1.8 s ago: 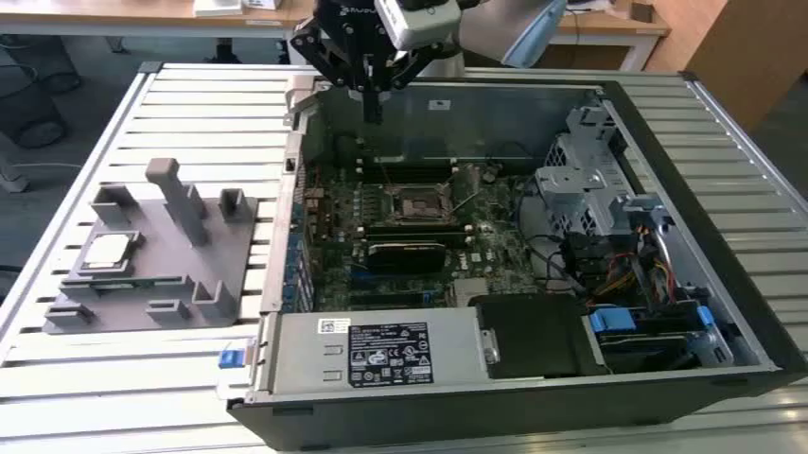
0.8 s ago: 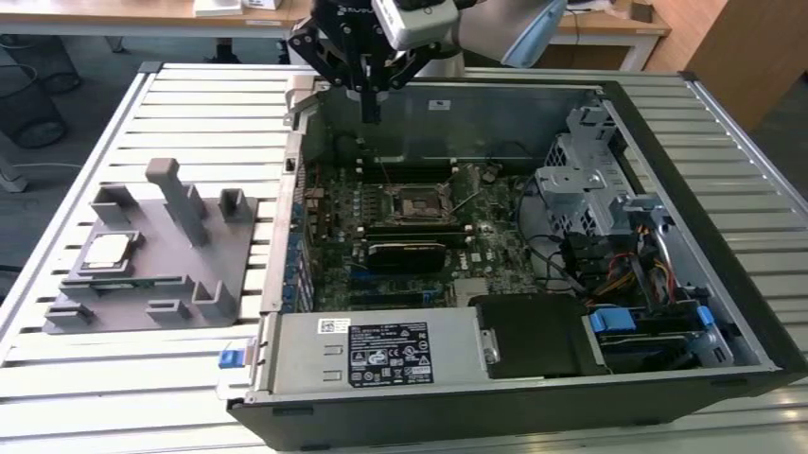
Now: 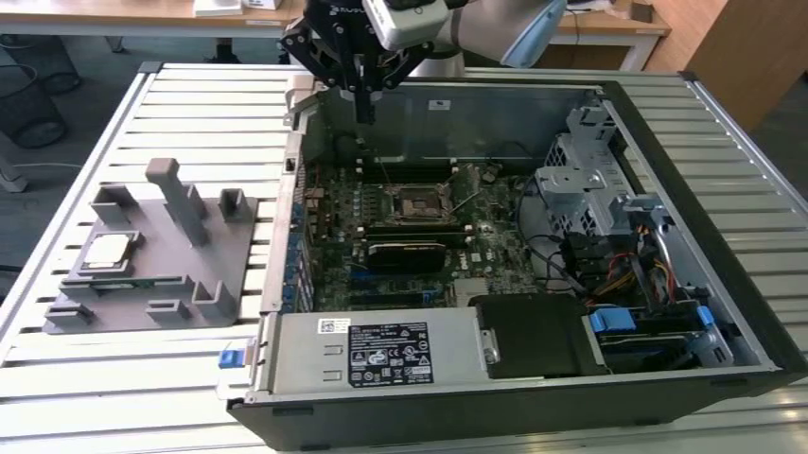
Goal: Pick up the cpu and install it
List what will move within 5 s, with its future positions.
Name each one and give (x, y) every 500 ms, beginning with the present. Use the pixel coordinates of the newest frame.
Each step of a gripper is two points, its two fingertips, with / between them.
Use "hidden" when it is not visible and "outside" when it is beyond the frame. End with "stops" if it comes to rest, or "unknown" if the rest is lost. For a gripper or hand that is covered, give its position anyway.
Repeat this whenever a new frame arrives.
gripper: (366, 126)/(365, 126) (363, 126)/(362, 126) (359, 126)/(358, 126) (356, 127)/(355, 126) (353, 127)/(352, 127) (350, 127)/(349, 127) (347, 127)/(347, 127) (345, 127)/(344, 127) stops

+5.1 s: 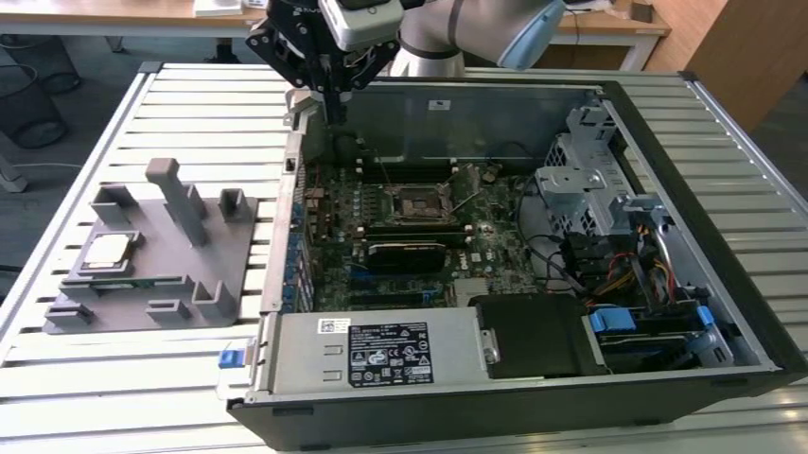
gripper: (338, 127)/(337, 127) (335, 127)/(335, 127) (333, 127)/(332, 127) (329, 127)/(329, 127) (326, 127)/(326, 127) (323, 127)/(323, 127) (320, 127)/(319, 127) (317, 127)/(316, 127) (314, 128)/(313, 128) stops

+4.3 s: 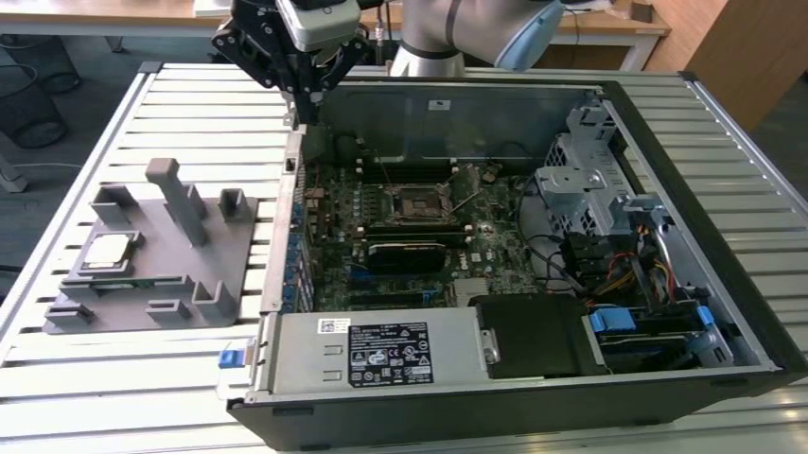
gripper: (312, 128)/(311, 128) (309, 128)/(308, 128) (306, 128)/(305, 128) (303, 128)/(303, 128) (301, 128)/(300, 128) (298, 128)/(297, 128) (295, 128)/(294, 128) (293, 128)/(292, 128) (290, 129)/(290, 129) stops

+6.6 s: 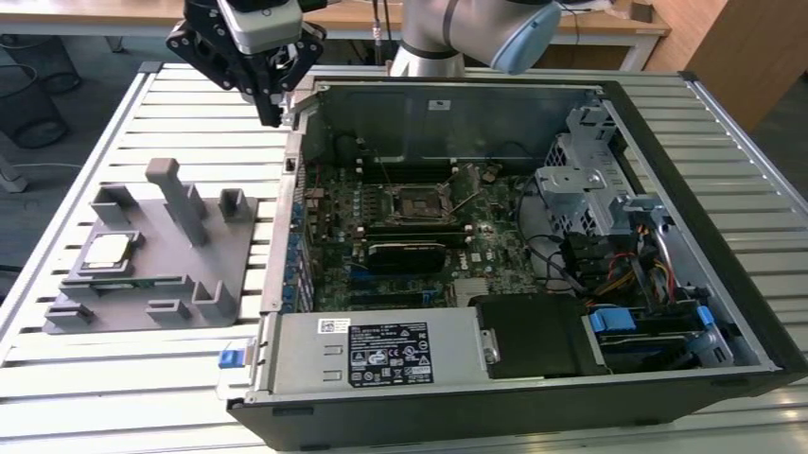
gripper: (276, 130)/(275, 129) (273, 130)/(272, 130) (270, 130)/(269, 130) (267, 130)/(266, 130) (264, 130)/(263, 130) (261, 130)/(260, 130) (258, 131)/(257, 131) (255, 131)/(255, 131) (252, 131)/(252, 131) stops

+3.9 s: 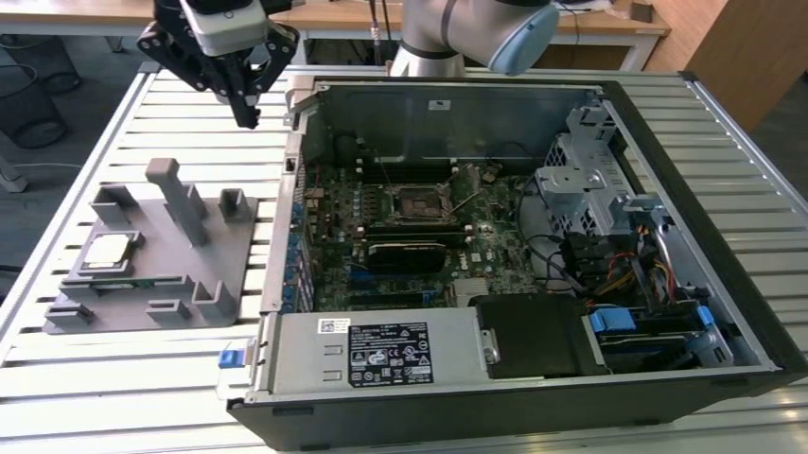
gripper: (253, 131)/(252, 131) (250, 131)/(250, 131) (248, 131)/(247, 131) (245, 131)/(244, 131) (242, 131)/(242, 131) (240, 132)/(239, 132) (237, 132)/(236, 132) (234, 132)/(233, 132) (231, 132)/(230, 132) (227, 132)/(227, 132) (224, 133)/(223, 133)

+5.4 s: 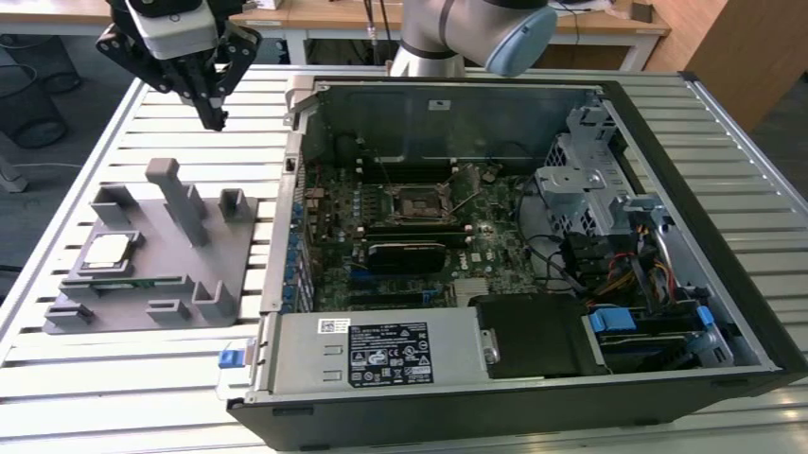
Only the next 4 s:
gripper: (221, 133)/(220, 133) (217, 133)/(217, 133) (214, 133)/(213, 133) (211, 134)/(210, 134) (207, 134)/(207, 134) (204, 134)/(204, 134) (201, 135)/(200, 135) (198, 135)/(197, 135) (194, 135)/(194, 135)

